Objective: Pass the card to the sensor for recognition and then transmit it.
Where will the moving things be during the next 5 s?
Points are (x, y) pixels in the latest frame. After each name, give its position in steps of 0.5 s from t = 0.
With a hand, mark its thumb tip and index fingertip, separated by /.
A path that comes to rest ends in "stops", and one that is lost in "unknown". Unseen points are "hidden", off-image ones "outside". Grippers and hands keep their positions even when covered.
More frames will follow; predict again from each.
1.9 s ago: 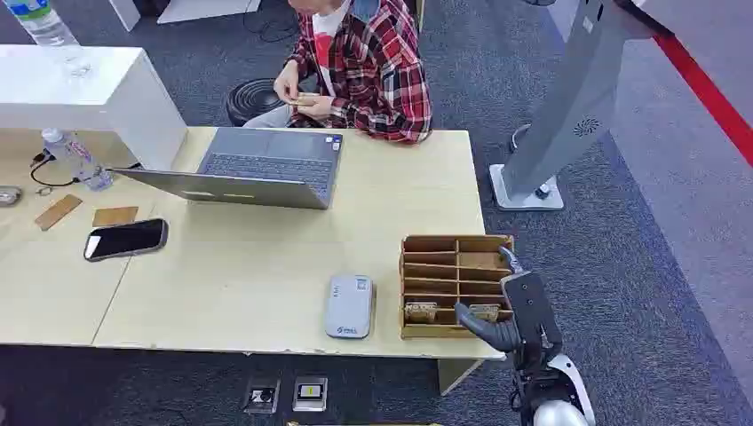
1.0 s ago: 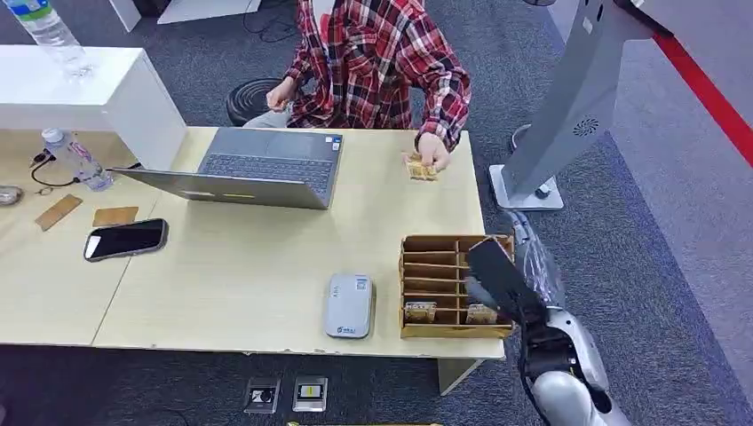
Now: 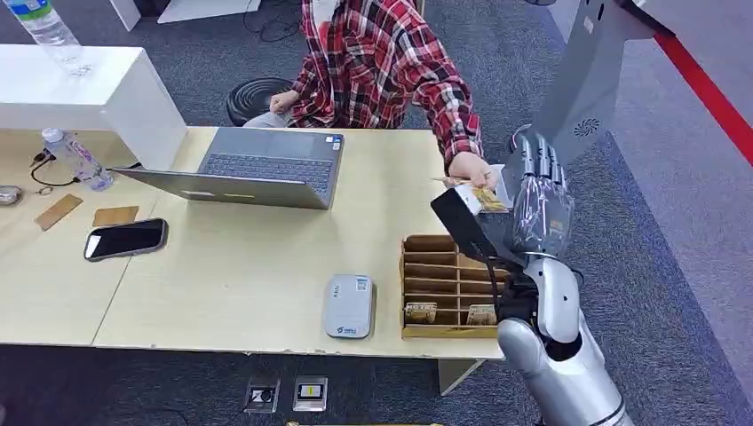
gold printed card: (486, 200) (484, 196) (460, 207) (404, 238) (348, 269) (350, 270) (348, 272) (337, 270) (336, 275) (363, 258) (403, 220)
robot hand: (485, 214)/(522, 136) (489, 203)/(514, 163) (469, 208)/(485, 190) (413, 237)/(422, 217) (356, 266)/(360, 244) (356, 272)/(355, 249) (353, 276)/(350, 252) (342, 273)/(337, 249) (341, 277)/(333, 254) (369, 260)/(366, 237) (413, 224)/(416, 201)
human hand on the left: (284, 108)/(277, 112) (284, 108)/(277, 112) (287, 107)/(280, 112) (297, 106)/(290, 112) (307, 104)/(299, 113) (307, 104)/(298, 114) (308, 104)/(299, 115) (308, 104)/(300, 117) (308, 105)/(299, 118) (306, 102)/(297, 115) (303, 98)/(294, 110)
human hand on the right: (479, 184)/(456, 181) (460, 187)/(443, 189) (424, 174)/(411, 181) (364, 139)/(355, 147) (304, 104)/(298, 113) (304, 104)/(298, 113) (306, 105)/(301, 114) (307, 107)/(302, 116) (306, 108)/(302, 117) (335, 118)/(328, 127) (382, 135)/(371, 144)

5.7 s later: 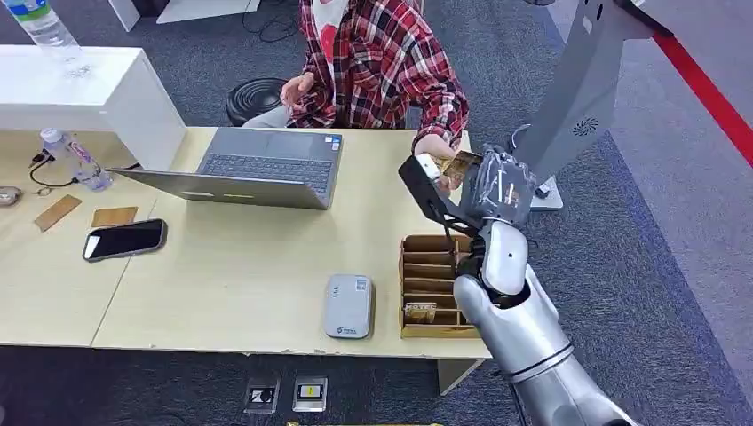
gold printed card: (460, 168) (353, 121) (295, 94) hidden hidden hidden hidden hidden hidden hidden hidden
robot hand: (473, 173)/(487, 149) (474, 198)/(495, 159) (481, 230)/(511, 179) (491, 268)/(520, 221) (494, 291)/(506, 259) (488, 300)/(491, 277) (476, 306)/(480, 285) (473, 312)/(476, 290) (475, 315)/(477, 293) (479, 315)/(479, 298) (481, 316)/(482, 299)
human hand on the left: (299, 93)/(291, 104) (290, 89)/(285, 99) (290, 88)/(285, 97) (304, 99)/(297, 110) (309, 108)/(296, 122) (308, 112)/(292, 124) (308, 113)/(293, 125) (313, 104)/(301, 118) (315, 110)/(302, 125) stops
human hand on the right: (449, 158)/(433, 167) (355, 121)/(345, 129) (302, 96)/(296, 103) (308, 104)/(304, 113) (310, 114)/(305, 123) stops

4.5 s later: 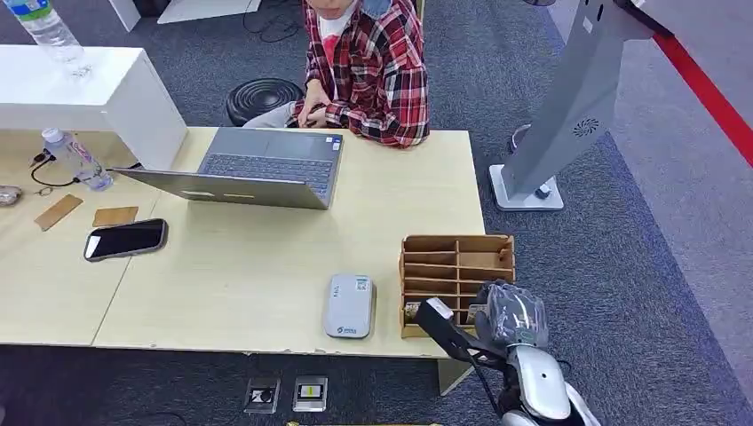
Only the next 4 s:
gold hotel card: (484, 314) (484, 314) (489, 310) (520, 261) (546, 194) (499, 180) (454, 186) (388, 157) hidden
wooden compartment organizer: (458, 286) (458, 286) (458, 283) (458, 278) (459, 275) (461, 288) (462, 301) stops
robot hand: (479, 315)/(479, 298) (481, 316)/(482, 299) (486, 313)/(488, 297) (517, 266)/(523, 249) (543, 201)/(555, 183) (489, 184)/(500, 164) (465, 199)/(474, 172) (453, 226)/(476, 169) (445, 279)/(489, 217)
human hand on the left: (314, 112)/(302, 125) (314, 112)/(302, 125) (314, 112)/(302, 125) (308, 104)/(296, 118) (300, 93)/(289, 110) (304, 96)/(296, 115) (304, 97)/(297, 116) (305, 100)/(300, 118) (311, 107)/(300, 118)
human hand on the right: (311, 115)/(307, 124) (311, 115)/(307, 124) (311, 115)/(307, 124) (334, 123)/(330, 134) (381, 150)/(376, 165) (447, 212)/(438, 225) (448, 180)/(436, 184) (394, 164)/(383, 161) (400, 192)/(397, 204)

